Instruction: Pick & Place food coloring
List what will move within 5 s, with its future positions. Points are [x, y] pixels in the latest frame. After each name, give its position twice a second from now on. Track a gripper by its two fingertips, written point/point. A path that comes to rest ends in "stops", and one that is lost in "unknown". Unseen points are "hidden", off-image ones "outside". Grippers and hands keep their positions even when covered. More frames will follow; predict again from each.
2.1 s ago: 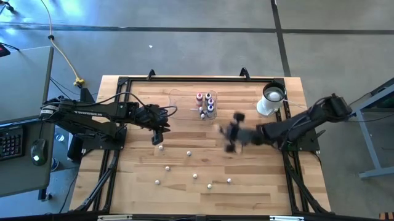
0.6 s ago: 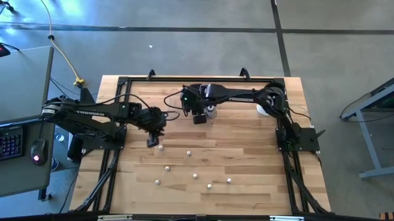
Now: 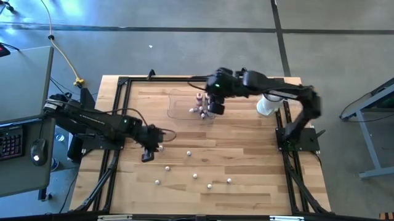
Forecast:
small white-capped food coloring bottle: [161, 148] [161, 148] hidden hidden hidden hidden hidden hidden hidden hidden [191, 106]
robot's left gripper: [159, 148]/[159, 151] [160, 143]/[161, 146] [161, 145]/[161, 148] [163, 145]/[164, 148] [174, 136]/[174, 138] [183, 105]/[184, 106] [185, 106]/[186, 108] [188, 103]/[189, 105] [188, 99]/[190, 104] [171, 96]/[173, 101] [155, 97]/[158, 102]
robot's right gripper: [209, 97]/[210, 91] [215, 106]/[216, 101] [222, 102]/[224, 97] [222, 102]/[224, 97] [222, 102]/[224, 97] [221, 106]/[222, 100] [221, 105]/[222, 100] [221, 106]/[222, 100] [223, 104]/[225, 99] [208, 124]/[207, 119] [191, 150]/[190, 145]

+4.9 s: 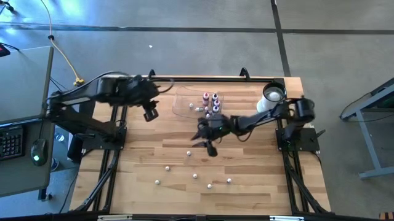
small white-capped food coloring bottle: [188, 153] [188, 153] [188, 153] [190, 129] [194, 108] [199, 104] hidden hidden [187, 109] stops
robot's left gripper: [156, 95]/[158, 100] [158, 105]/[160, 110] [162, 107]/[164, 112] [162, 108]/[164, 113] [163, 107]/[165, 113] [163, 107]/[165, 112] [165, 107]/[167, 112] [164, 107]/[166, 112] [162, 112]/[163, 117] [168, 153]/[168, 158] [172, 164]/[172, 170]
robot's right gripper: [192, 146]/[191, 141] [189, 156]/[188, 150] [187, 157]/[186, 153] [183, 143]/[183, 141] [193, 100]/[194, 98] [195, 110]/[196, 108] [193, 106]/[194, 103] [191, 111]/[191, 108] [194, 110]/[195, 104] [198, 105]/[200, 99] [200, 109]/[201, 103]

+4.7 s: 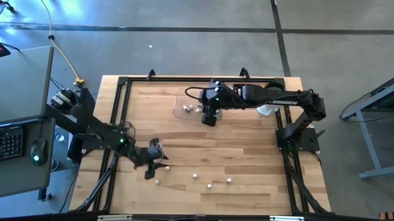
small white-capped food coloring bottle: [167, 168] [167, 168] hidden hidden hidden hidden hidden hidden hidden [181, 114] [181, 114]
robot's left gripper: [169, 159]/[168, 165] [171, 165]/[171, 170] [170, 166]/[170, 171] [170, 166]/[170, 170] [173, 164]/[173, 167] [184, 141]/[184, 143] [190, 109]/[190, 111] [187, 104]/[187, 107] [185, 106]/[186, 109] [169, 106]/[171, 110] [163, 135]/[164, 139]
robot's right gripper: [199, 105]/[200, 100] [202, 112]/[203, 106] [202, 114]/[203, 109] [202, 114]/[203, 109] [202, 114]/[203, 108] [201, 114]/[203, 108] [201, 114]/[203, 108] [201, 114]/[202, 108] [197, 112]/[199, 107] [200, 119]/[201, 113] [193, 174]/[191, 168]

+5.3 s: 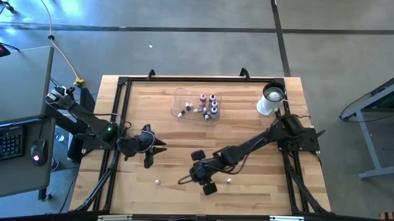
robot's left gripper: [167, 144]/[167, 148] [167, 147]/[168, 150] [167, 147]/[168, 150] [167, 147]/[168, 150] [168, 146]/[168, 149] [168, 146]/[168, 149] [163, 164]/[162, 168] [160, 179]/[159, 183] [161, 178]/[161, 182] [159, 181]/[158, 185] [158, 182]/[157, 186]
robot's right gripper: [194, 181]/[192, 175] [193, 179]/[191, 173] [192, 180]/[192, 177] [183, 157]/[183, 154] [186, 106]/[187, 104] [192, 110]/[193, 106] [192, 123]/[193, 119] [205, 153]/[205, 149] stops

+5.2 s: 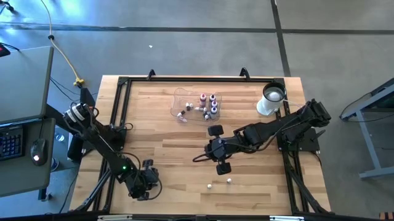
small white-capped food coloring bottle: hidden hidden hidden [182, 147] [188, 116] hidden hidden hidden [181, 115] stops
robot's left gripper: [158, 181]/[157, 185] [158, 183]/[158, 186] [161, 180]/[161, 183] [178, 152]/[178, 154] [192, 113]/[192, 115] [189, 104]/[190, 106] [188, 103]/[190, 106] stops
robot's right gripper: [206, 155]/[205, 151] [206, 155]/[205, 151] [206, 155]/[205, 151] [206, 155]/[205, 151] [224, 154]/[224, 151] [223, 154]/[223, 151] [224, 168]/[222, 165] [228, 183]/[226, 180] [231, 185]/[230, 182] [235, 184]/[233, 178] [235, 183]/[232, 177]

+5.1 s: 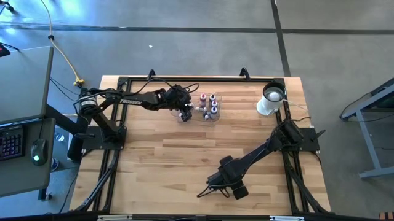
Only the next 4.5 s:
robot's left gripper: [191, 103]/[193, 107] [192, 102]/[194, 105] [197, 112]/[197, 116] [193, 106]/[193, 109] [161, 98]/[164, 101] [163, 102]/[165, 106] [164, 101]/[167, 105] [164, 101]/[167, 105] [165, 103]/[168, 107] [166, 104]/[168, 108]
robot's right gripper: [235, 183]/[233, 178] [231, 175]/[230, 172] [217, 137]/[216, 134] [217, 116]/[217, 112] [201, 114]/[200, 111] [196, 116]/[196, 113] [197, 116]/[196, 111] [195, 121]/[194, 115] [207, 187]/[203, 182] [209, 186]/[205, 181]

